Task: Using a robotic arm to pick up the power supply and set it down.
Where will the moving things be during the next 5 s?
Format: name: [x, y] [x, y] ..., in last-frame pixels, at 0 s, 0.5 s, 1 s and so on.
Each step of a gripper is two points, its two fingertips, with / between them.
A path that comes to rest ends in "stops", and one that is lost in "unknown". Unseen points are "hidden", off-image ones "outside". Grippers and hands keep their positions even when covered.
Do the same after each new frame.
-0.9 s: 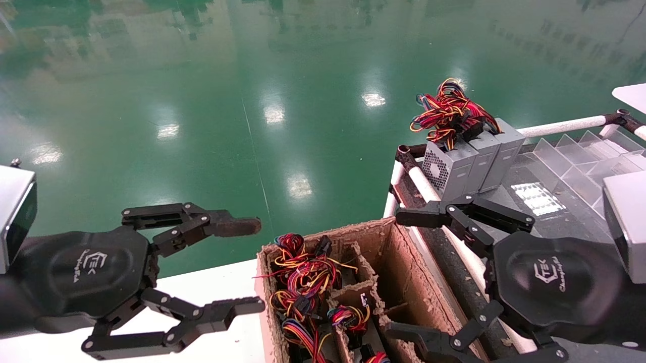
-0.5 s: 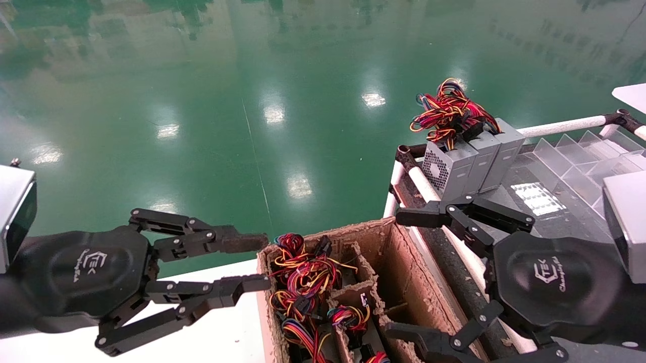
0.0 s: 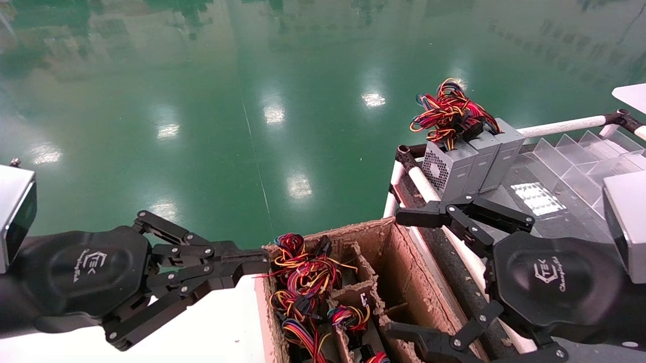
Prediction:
grey power supply with coloured cables: hidden hidden hidden hidden hidden hidden hidden hidden [425, 321] [514, 260] [548, 233]
robot's left gripper: [270, 269]/[269, 256] [270, 266]/[270, 259] [269, 277]/[268, 249] [263, 302]/[260, 230] [253, 323]/[250, 216] [250, 327]/[248, 214] stops
robot's right gripper: [409, 332]/[411, 243] [409, 331]/[412, 243] [397, 353]/[399, 274] outside outside outside outside outside [482, 251]/[482, 244] [594, 154]/[597, 150] [576, 177]/[579, 173]

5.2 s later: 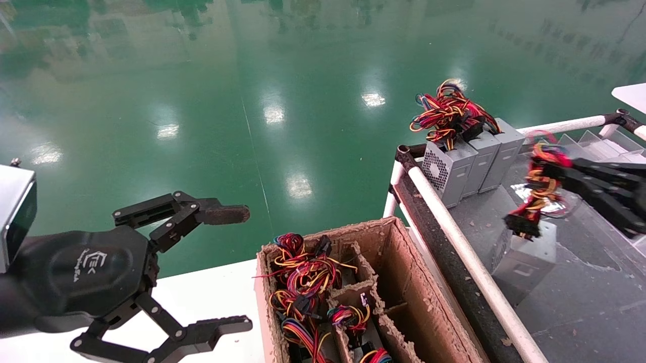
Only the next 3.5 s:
grey power supply with coloured cables: [528, 242] [481, 195] [468, 183] [466, 186] [465, 192] stops
robot's right gripper: [548, 172]/[551, 168] [493, 137]/[496, 134] [471, 121]/[473, 118] [469, 121]/[472, 118] [476, 115]/[486, 105] [468, 124]/[488, 101] [453, 157]/[474, 118] [433, 212]/[448, 158]

